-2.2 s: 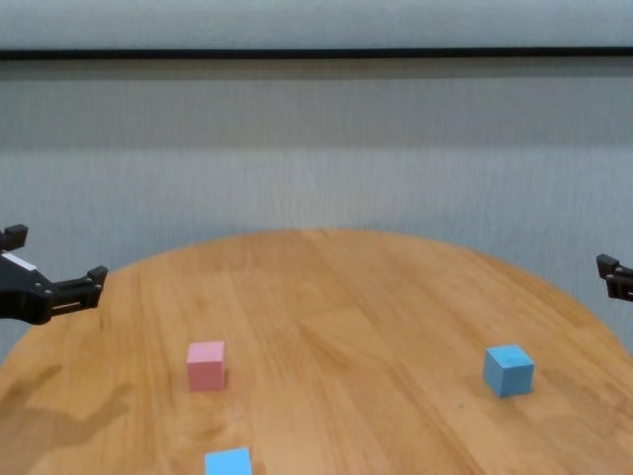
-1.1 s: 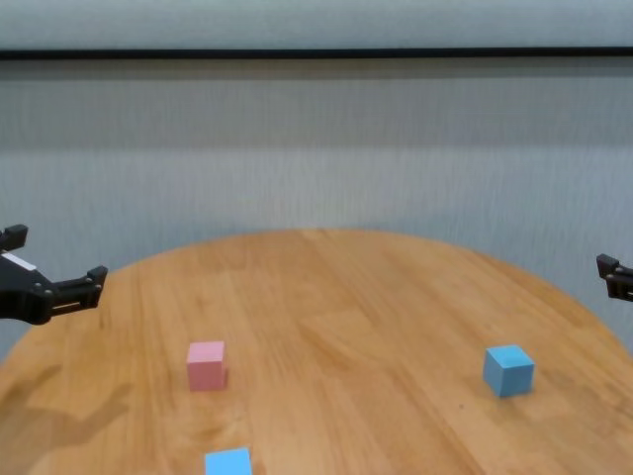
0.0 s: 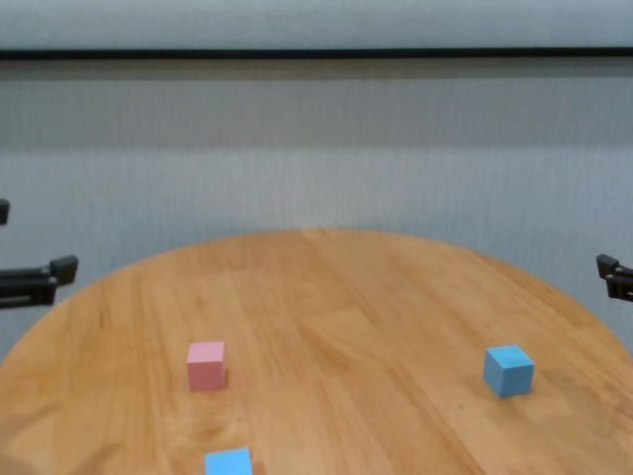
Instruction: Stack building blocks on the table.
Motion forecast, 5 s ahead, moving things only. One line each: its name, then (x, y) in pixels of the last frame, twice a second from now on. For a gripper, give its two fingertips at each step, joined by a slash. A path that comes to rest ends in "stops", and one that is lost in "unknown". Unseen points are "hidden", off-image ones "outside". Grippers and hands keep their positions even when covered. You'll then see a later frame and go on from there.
robot's left gripper: (15, 202)/(78, 253) (58, 246)/(109, 306) (134, 323)/(176, 399) (182, 368)/(223, 453) (205, 400)/outside (216, 411)/outside (219, 397)/(257, 469) (222, 403)/(259, 472) (222, 417)/outside (223, 423)/outside (223, 429)/outside

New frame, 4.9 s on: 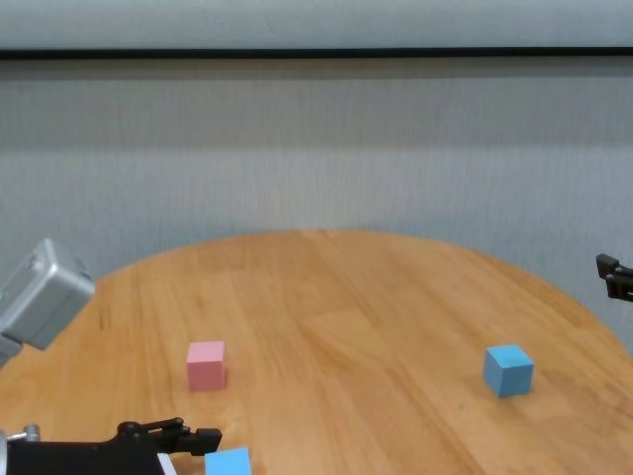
blue cube: (228, 472) (228, 472) (228, 472) (223, 463) (224, 425) (239, 353) (263, 310) (307, 329) (350, 348) stops
robot's left gripper: (223, 428)/outside (225, 435)/outside (230, 446)/outside (229, 441)/(247, 473) (227, 407)/(244, 434) (245, 335)/(266, 358) (248, 297)/(272, 316) (295, 313)/(319, 332) (341, 326)/(365, 345) (347, 337)/(370, 353) (343, 339)/(366, 354)

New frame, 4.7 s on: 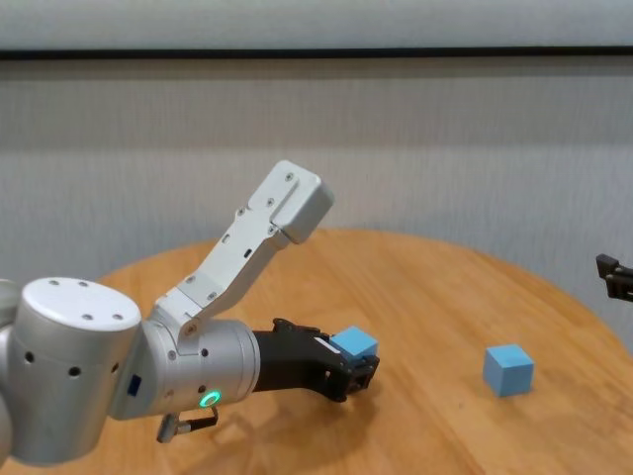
robot's left gripper: (345, 337)/(368, 353) (342, 340)/(365, 355) (338, 339)/(365, 358) (331, 317)/(374, 348) (305, 276)/(362, 318) (246, 255)/(303, 302) (206, 246)/(261, 296) stops
robot's right gripper: (597, 263)/outside (597, 263)/outside (597, 263)/outside (597, 263)/outside (597, 263)/outside (597, 263)/outside (595, 263)/outside (565, 262)/outside (523, 268)/(601, 260) (499, 295)/(576, 297) (485, 329)/(562, 328)

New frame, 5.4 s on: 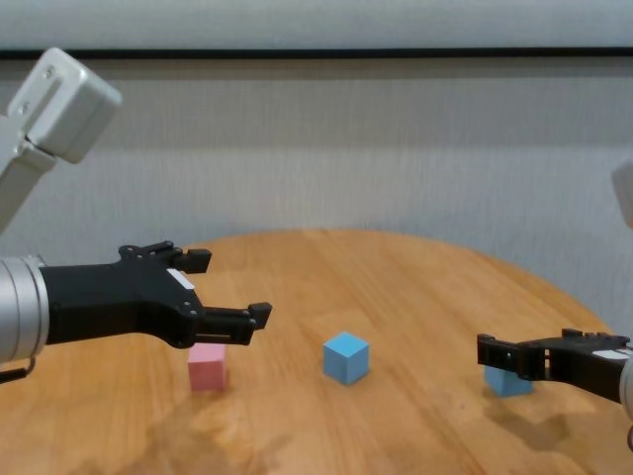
blue cube: (508, 370) (508, 370) (508, 370) (508, 370) (508, 370) (508, 370) (508, 370) (508, 363) (500, 342) (459, 289) (417, 288)
robot's right gripper: (479, 342)/(556, 340) (470, 350)/(546, 348) (468, 355)/(543, 353) (465, 359)/(539, 356) (463, 362)/(537, 360) (464, 363)/(536, 362) (471, 364)/(529, 364) (480, 365)/(516, 366) (472, 339)/(499, 339) (431, 295)/(455, 291) (392, 291)/(413, 284)

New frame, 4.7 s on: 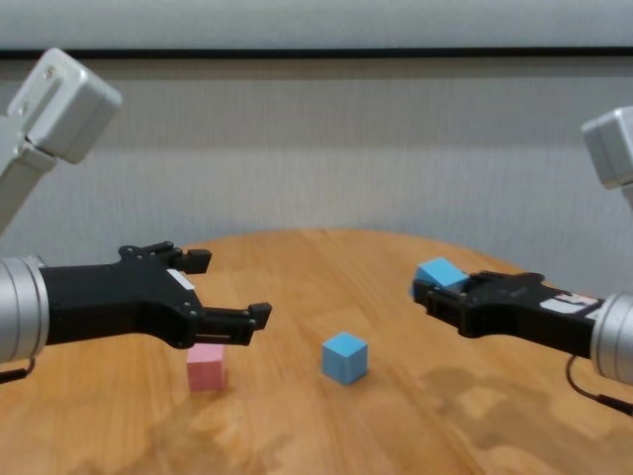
blue cube: (439, 284) (403, 291) (386, 305) (371, 309) (356, 314) (348, 319) (347, 326) stops
robot's right gripper: (414, 288)/(437, 283) (381, 296)/(401, 289) (361, 308)/(380, 300) (343, 310)/(361, 302) (330, 316)/(349, 308) (324, 325)/(342, 317) (323, 333)/(341, 324) (322, 333)/(341, 323) (318, 321)/(348, 307) (338, 264)/(384, 246) (407, 242)/(462, 224)

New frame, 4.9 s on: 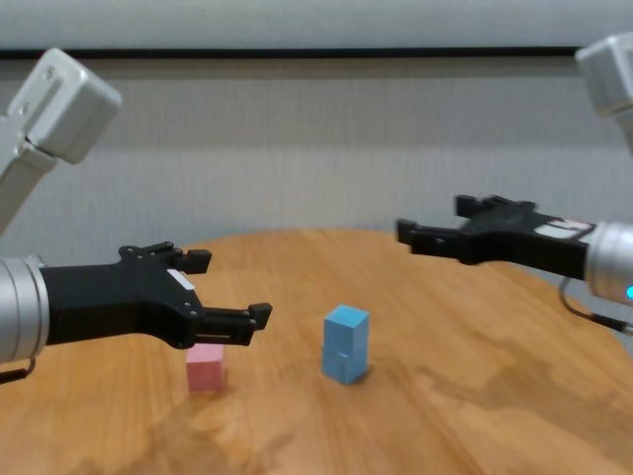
robot's left gripper: (209, 248)/(264, 298) (201, 253)/(256, 302) (186, 278)/(240, 326) (201, 290)/(256, 333) (202, 290)/(257, 331) (190, 304)/(244, 344) (186, 318)/(240, 359) (186, 328)/(239, 368) (187, 335)/(240, 374) (193, 340)/(240, 375) (201, 344)/(234, 369)
robot's right gripper: (394, 240)/(448, 222) (439, 257)/(495, 239) (437, 257)/(493, 239) (435, 255)/(491, 237) stops

